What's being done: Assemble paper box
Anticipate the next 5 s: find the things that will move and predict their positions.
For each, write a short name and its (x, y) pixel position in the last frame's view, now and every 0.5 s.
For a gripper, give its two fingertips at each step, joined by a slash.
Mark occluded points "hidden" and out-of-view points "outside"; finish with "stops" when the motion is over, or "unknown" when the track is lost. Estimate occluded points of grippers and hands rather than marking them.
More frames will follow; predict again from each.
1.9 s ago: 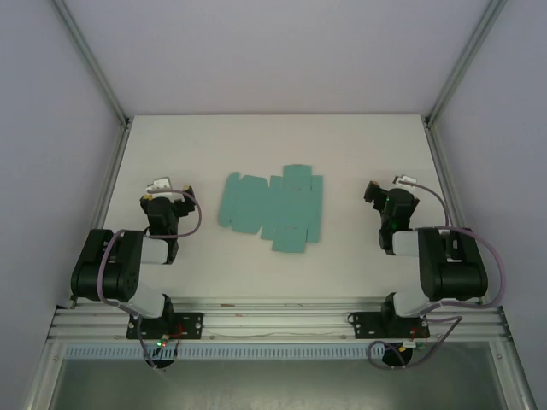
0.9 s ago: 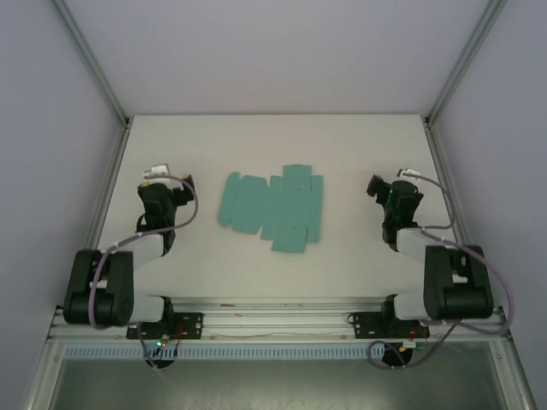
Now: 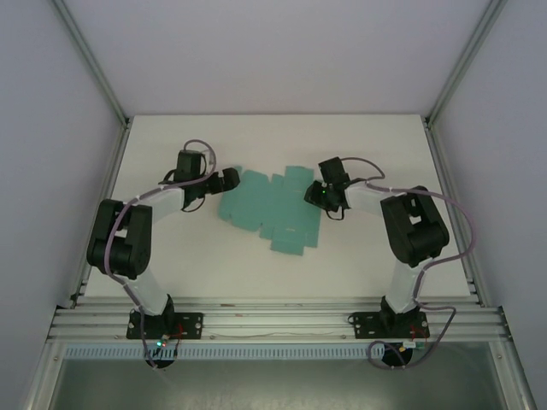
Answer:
teal paper box: (274, 207) (276, 206) (276, 190) (279, 170) (276, 172) (275, 187) (275, 202) (275, 219) (272, 222) stops
robot's left gripper: (216, 181)/(239, 177) (238, 192)/(247, 190) (244, 174)/(244, 174) (234, 162)/(234, 162) (231, 166)/(231, 166) (229, 166)/(230, 166) (195, 185)/(219, 178) (221, 173)/(242, 168) (250, 166)/(267, 162) (262, 174)/(274, 170) (271, 174)/(275, 172)
robot's right gripper: (303, 198)/(311, 199) (304, 193)/(312, 195) (314, 179)/(333, 181) (323, 182)/(331, 180) (322, 186)/(325, 183) (323, 187)/(323, 187) (313, 202)/(313, 202) (294, 195)/(294, 195) (288, 187)/(288, 187) stops

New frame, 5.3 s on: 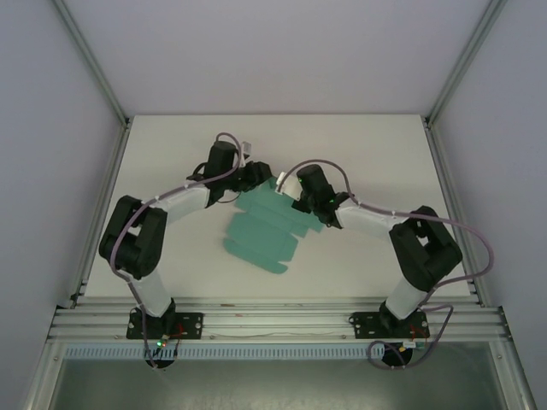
teal paper box: (272, 223) (269, 216) (266, 208) (262, 210) (263, 210) (268, 214) (274, 218) (279, 222) (281, 217) (284, 214) (285, 215)
robot's left gripper: (270, 175)/(276, 172) (198, 189)/(222, 180) (211, 199)/(232, 194) (227, 194)/(243, 192) (242, 197)/(247, 197) (244, 196)/(246, 196) (230, 194)/(248, 192) (197, 189)/(221, 183) (211, 187)/(230, 182) (243, 188)/(252, 189) (246, 194)/(256, 196)

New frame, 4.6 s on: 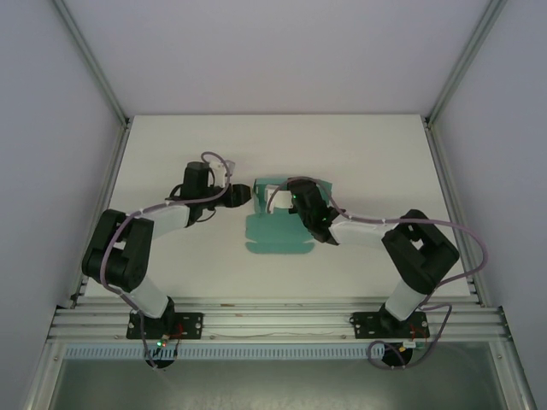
teal paper box: (285, 214) (285, 215) (284, 214) (282, 214) (280, 221) (281, 226) (282, 229) (281, 228) (284, 221) (275, 210) (273, 207)
robot's left gripper: (246, 190)/(255, 191) (248, 199)/(258, 202) (254, 195)/(266, 200) (263, 187)/(267, 189) (264, 188)/(265, 188) (276, 196)/(277, 197) (277, 197)/(278, 198) (276, 194)/(278, 195) (272, 188)/(273, 189) (256, 180)/(257, 180) (254, 179)/(255, 180)
robot's right gripper: (285, 180)/(285, 180) (287, 183)/(287, 183) (287, 184)/(287, 184) (287, 185)/(287, 185) (287, 196)/(297, 167) (291, 173)/(314, 152) (278, 197)/(295, 182) (277, 197)/(293, 181) (278, 193)/(296, 180) (307, 178)/(334, 162) (300, 191)/(325, 177)

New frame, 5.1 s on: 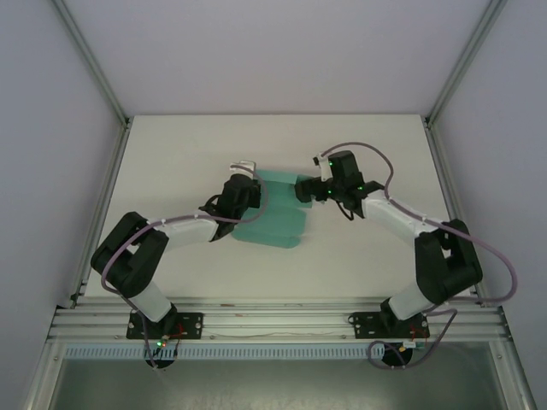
teal paper box: (273, 207) (273, 200) (274, 200) (273, 199) (272, 198) (272, 198) (271, 200) (268, 203) (270, 201) (273, 195) (275, 190)
robot's right gripper: (295, 190)/(319, 176) (288, 179)/(312, 171) (316, 191)/(345, 185) (312, 196)/(340, 189) (292, 189)/(316, 181) (298, 188)/(326, 179) (324, 182)/(346, 175) (297, 196)/(305, 186) (285, 189)/(294, 179) (285, 169)/(287, 169) (289, 164)/(291, 164)

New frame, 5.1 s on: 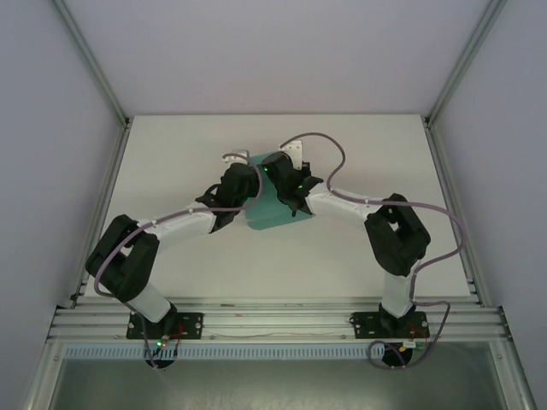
teal paper box: (275, 190) (273, 191) (273, 196) (269, 210) (268, 215) (268, 220) (267, 210) (266, 196) (271, 192) (279, 188) (289, 182)
robot's left gripper: (250, 171)/(252, 171) (248, 174)/(249, 174) (249, 175)/(251, 175) (264, 183)/(265, 184) (263, 216)/(264, 217) (266, 205)/(266, 206) (258, 166)/(259, 167) (246, 161)/(248, 161) (248, 161)/(249, 162) (251, 164)/(253, 164) (259, 160)/(261, 160)
robot's right gripper: (290, 163)/(292, 162) (286, 168)/(301, 164) (279, 181)/(308, 168) (337, 171)/(370, 174) (335, 187)/(367, 188) (339, 186)/(371, 187) (332, 188)/(361, 186) (304, 201)/(318, 190) (288, 184)/(297, 175) (290, 166)/(291, 165) (301, 158)/(301, 158)

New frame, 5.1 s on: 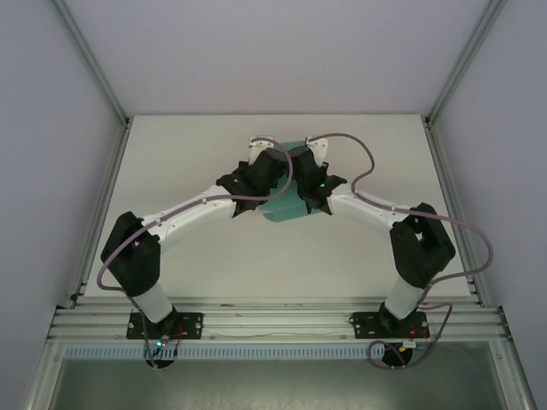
teal paper box: (291, 181) (288, 185) (269, 220) (265, 228) (267, 223) (271, 222) (271, 222) (271, 222) (271, 222) (265, 213) (251, 199)
robot's left gripper: (260, 160)/(262, 160) (260, 162)/(261, 162) (261, 179)/(262, 180) (269, 210)/(269, 212) (269, 209)/(269, 210) (273, 193)/(275, 211) (269, 158)/(281, 189) (199, 170)/(232, 177) (175, 197)/(207, 192) stops
robot's right gripper: (302, 158)/(302, 158) (286, 169)/(308, 163) (322, 171)/(354, 167) (347, 186)/(380, 186) (346, 187)/(378, 188) (344, 189)/(375, 189) (333, 185)/(364, 180) (279, 176)/(288, 160) (269, 208)/(268, 194) (262, 207)/(262, 200) (260, 198)/(260, 197)

